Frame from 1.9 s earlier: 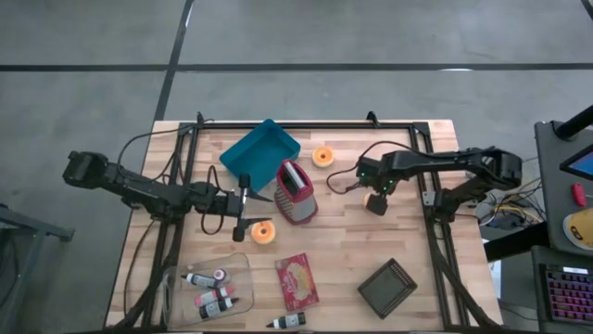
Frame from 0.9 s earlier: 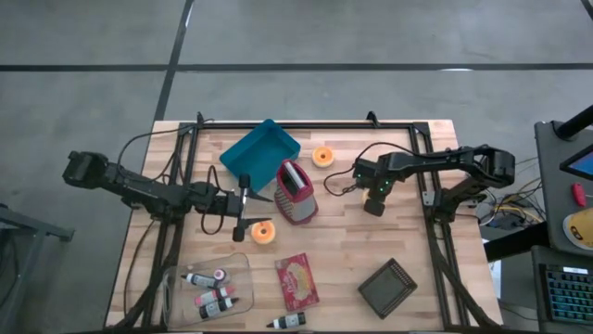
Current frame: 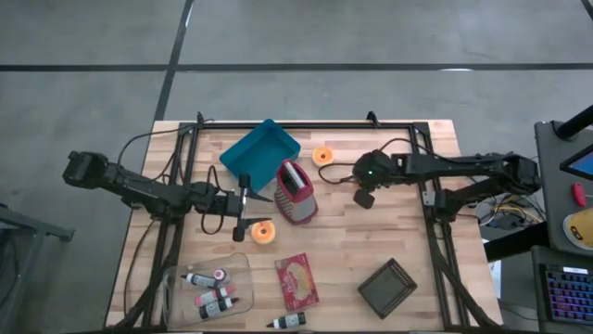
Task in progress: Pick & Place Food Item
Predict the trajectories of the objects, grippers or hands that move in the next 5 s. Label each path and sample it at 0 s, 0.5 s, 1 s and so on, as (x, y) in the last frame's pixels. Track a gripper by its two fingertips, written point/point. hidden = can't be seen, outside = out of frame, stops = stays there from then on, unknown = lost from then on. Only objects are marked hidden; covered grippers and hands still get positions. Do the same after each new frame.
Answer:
orange toy donut: hidden (354, 188) (351, 220) (362, 250) (376, 268) (383, 282) (386, 289) (388, 289) (385, 289) stops
robot's right gripper: (355, 181)/(356, 180) (350, 185)/(350, 185) (343, 214)/(343, 213) (359, 246)/(359, 246) (372, 262)/(372, 262) (378, 278)/(378, 277) (385, 284)/(385, 284) (386, 283)/(386, 283) (386, 285)/(386, 278) (385, 289)/(385, 275) (372, 276)/(372, 262)

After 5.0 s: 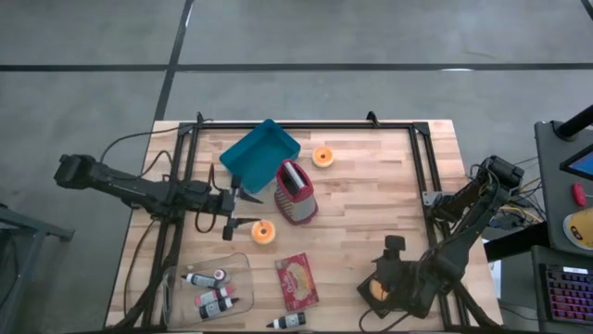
robot's left gripper: (264, 204)/(261, 220) (258, 208)/(257, 222) (262, 216)/(262, 230) (266, 217)/(266, 231) (264, 216)/(264, 229) (261, 218)/(262, 231) (260, 221)/(261, 234) (263, 223)/(262, 231) (262, 227)/(262, 227) (263, 224)/(263, 224) (265, 217)/(265, 217)
robot's right gripper: (372, 276)/(372, 262) (365, 259)/(366, 246) (364, 250)/(367, 236) (365, 248)/(368, 235) (365, 248)/(368, 236) (365, 249)/(368, 236) (365, 249)/(367, 236) (364, 248)/(367, 235) (364, 248)/(367, 235) (364, 248)/(367, 236) (361, 245)/(365, 232)

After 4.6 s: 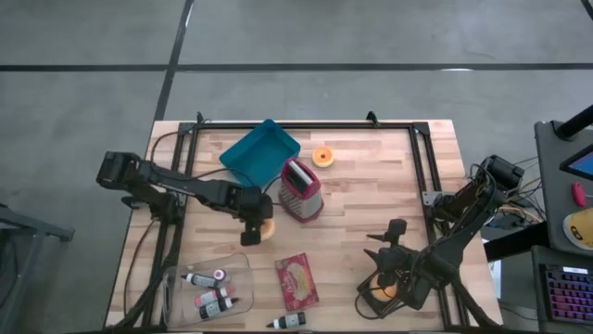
toy donut with green icing: (262, 228) (267, 229) (271, 229) (275, 229) (303, 250) (331, 271) (355, 285) (369, 287) (370, 289) (353, 267) (332, 249)
robot's left gripper: (263, 222)/(263, 222) (266, 217)/(266, 217) (271, 221)/(271, 221) (277, 221)/(277, 221) (295, 237)/(295, 237) (329, 260)/(329, 260) (361, 283)/(361, 283) (374, 282)/(374, 282) (374, 283)/(374, 283) (356, 260)/(356, 260) (333, 240)/(333, 240)
robot's right gripper: (364, 249)/(367, 236) (360, 245)/(364, 232) (347, 281)/(346, 268) (376, 264)/(372, 253) (392, 243)/(388, 232) (392, 240)/(388, 229) (390, 238)/(387, 227) (390, 237)/(387, 226) (390, 237)/(387, 226) (378, 235)/(377, 224) (366, 239)/(367, 224)

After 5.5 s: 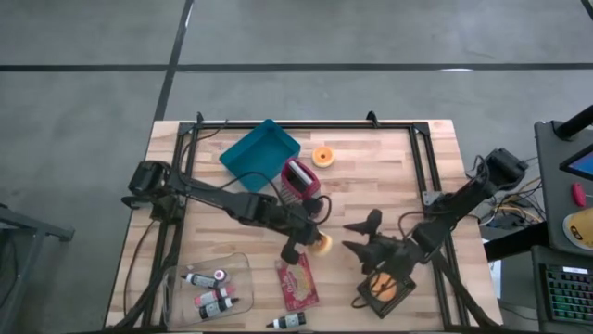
robot's left gripper: (322, 237)/(322, 237) (320, 227)/(320, 227) (319, 231)/(319, 231) (319, 233)/(319, 233) (320, 233)/(320, 233) (320, 233)/(320, 233) (320, 233)/(320, 233) (320, 233)/(320, 233) (323, 228)/(319, 238) (313, 226)/(306, 241) (297, 222)/(290, 237)
robot's right gripper: (342, 241)/(344, 226) (337, 243)/(338, 229) (332, 245)/(331, 234) (328, 245)/(328, 235) (322, 244)/(321, 234) (322, 242)/(321, 237) (322, 240)/(322, 239) (322, 240)/(322, 240) (322, 240)/(322, 240) (323, 239)/(323, 239) (328, 244)/(328, 244)

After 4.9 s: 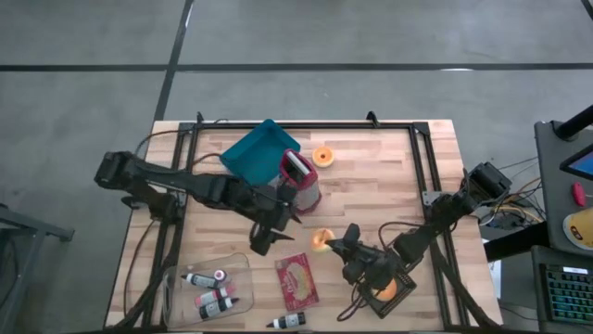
toy donut with green icing: (322, 240) (336, 251) (356, 265) (371, 274) (376, 278) (382, 283) (383, 284) (383, 284) (384, 284) hidden hidden
robot's left gripper: (301, 223)/(294, 239) (284, 217)/(278, 233) stops
robot's right gripper: (326, 243)/(326, 243) (337, 253)/(337, 253) (356, 265)/(356, 265) (374, 275)/(374, 275) (381, 279)/(381, 279) (386, 283)/(386, 283) (390, 288)/(390, 288) (390, 290)/(390, 290) (390, 287)/(390, 287) (389, 285)/(389, 282) (392, 282)/(390, 271)

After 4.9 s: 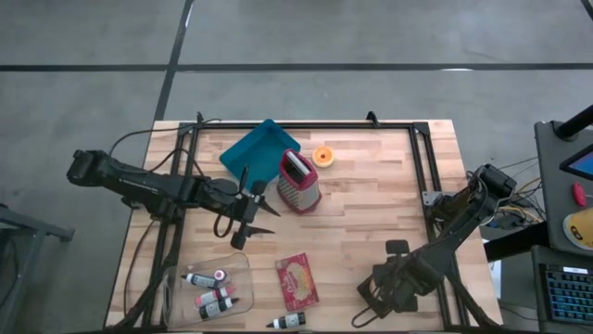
robot's left gripper: (280, 216)/(275, 232) (280, 216)/(274, 232) (279, 212)/(274, 228) (265, 198)/(262, 215) (246, 189)/(245, 206) (244, 191)/(243, 207) (245, 192)/(244, 208) (248, 192)/(247, 208) (257, 193)/(257, 209) (257, 184)/(259, 199) (257, 183)/(259, 198)
robot's right gripper: (392, 282)/(390, 272) (390, 283)/(389, 268) (380, 267)/(379, 252) (355, 263)/(354, 247) (373, 270)/(367, 252) (383, 237)/(379, 220) (374, 219)/(375, 202) (366, 211)/(369, 196) (353, 202)/(356, 187) (344, 185)/(347, 172) (331, 171)/(333, 159)

